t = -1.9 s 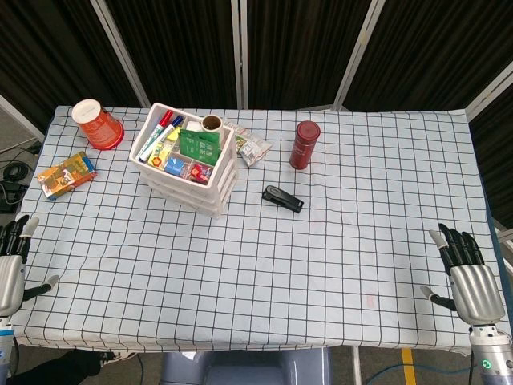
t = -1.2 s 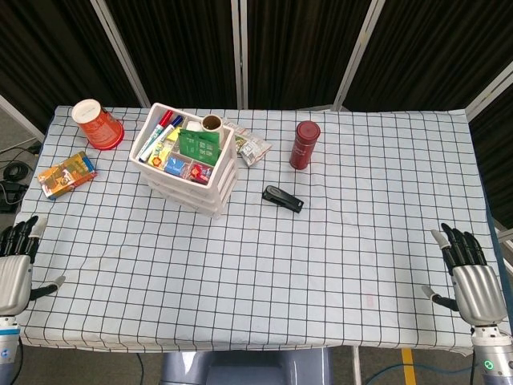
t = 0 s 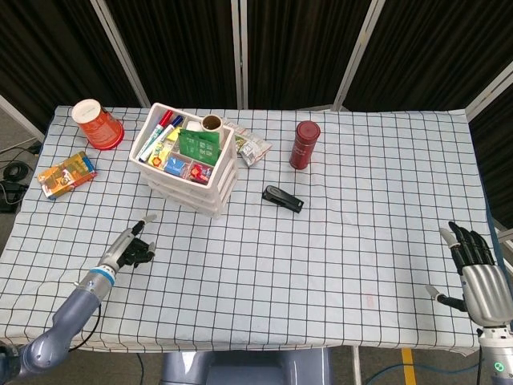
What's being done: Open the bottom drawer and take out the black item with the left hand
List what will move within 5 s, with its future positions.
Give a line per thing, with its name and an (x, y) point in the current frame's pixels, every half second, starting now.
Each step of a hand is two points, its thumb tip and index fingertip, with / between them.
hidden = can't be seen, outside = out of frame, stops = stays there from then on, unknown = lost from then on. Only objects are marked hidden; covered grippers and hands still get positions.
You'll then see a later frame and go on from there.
left robot hand: (153, 243)/(155, 216) (174, 232)/(176, 209) (179, 229)/(179, 207) (184, 228)/(185, 206) (189, 227)/(190, 206) (191, 227)/(192, 207) (194, 227)/(194, 207) (195, 228)/(197, 208) (195, 233)/(200, 214) (185, 237)/(195, 222) (179, 237)/(190, 220)

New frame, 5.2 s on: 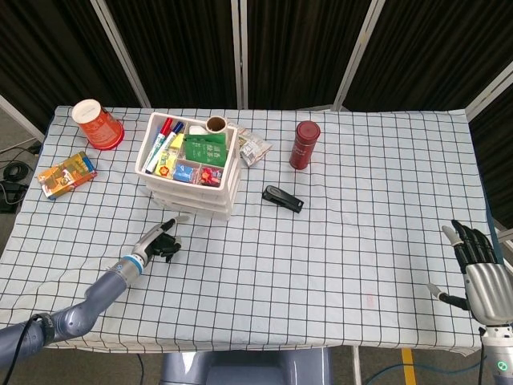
left robot hand: (179, 237)/(188, 217) (183, 232)/(192, 215) (188, 231)/(196, 214) (193, 231)/(201, 214) (198, 232)/(207, 216) (197, 242)/(209, 229) (187, 245)/(200, 227) (164, 234)/(174, 215) (155, 229)/(164, 211) (158, 228)/(166, 211) (161, 229)/(169, 214)

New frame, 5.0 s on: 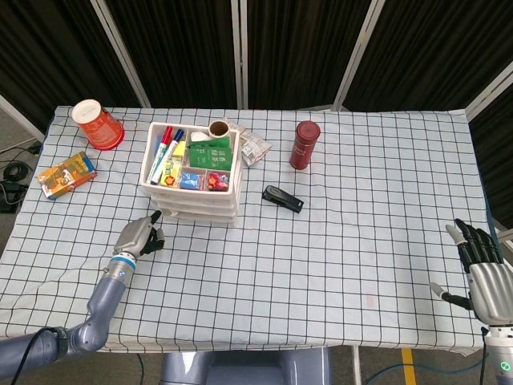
clear plastic drawer: (199, 209) (199, 211) (198, 215) (198, 236) stops
left robot hand: (161, 229)/(169, 214) (159, 231)/(169, 219) (158, 237)/(168, 228) (159, 249)/(168, 253) (155, 241)/(167, 236) (153, 235)/(162, 220) (159, 244)/(169, 220) (167, 246)/(179, 224) (181, 245)/(193, 227) (196, 244)/(209, 229) (203, 244)/(215, 231)
right robot hand: (430, 283)/(446, 225) (430, 283)/(446, 225) (430, 283)/(446, 225) (430, 284)/(446, 226) (430, 284)/(446, 226) (431, 283)/(448, 225) (435, 281)/(454, 223) (439, 278)/(458, 220) (444, 274)/(466, 216) (447, 273)/(470, 215) (448, 274)/(472, 215)

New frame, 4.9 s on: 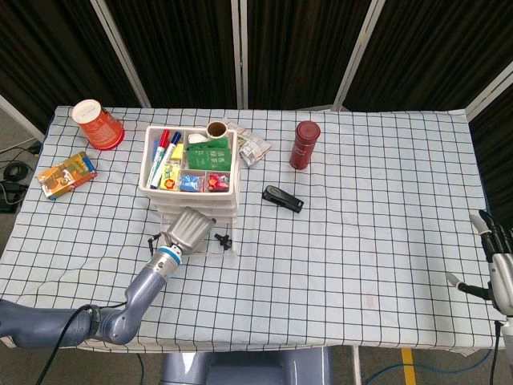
small black knobbed part: (224, 241) (224, 241) (224, 241) (224, 242) (224, 241) (225, 242) (225, 244) (225, 244) (207, 240) (156, 235) (109, 232)
left robot hand: (201, 244)/(213, 230) (212, 246)/(222, 234) (218, 247)/(227, 237) (220, 247)/(229, 238) (220, 246)/(228, 238) (221, 247)/(229, 239) (221, 248)/(229, 240) (221, 249)/(229, 240) (202, 244)/(209, 234) (148, 240)/(154, 229) (104, 239)/(106, 226)
right robot hand: (447, 274)/(471, 215) (450, 274)/(476, 214) (451, 274)/(479, 214) (452, 274)/(480, 214) (452, 274)/(479, 214) (452, 274)/(480, 214) (452, 274)/(480, 214) (452, 274)/(480, 214) (450, 274)/(477, 215) (446, 276)/(469, 218) (439, 278)/(460, 220)

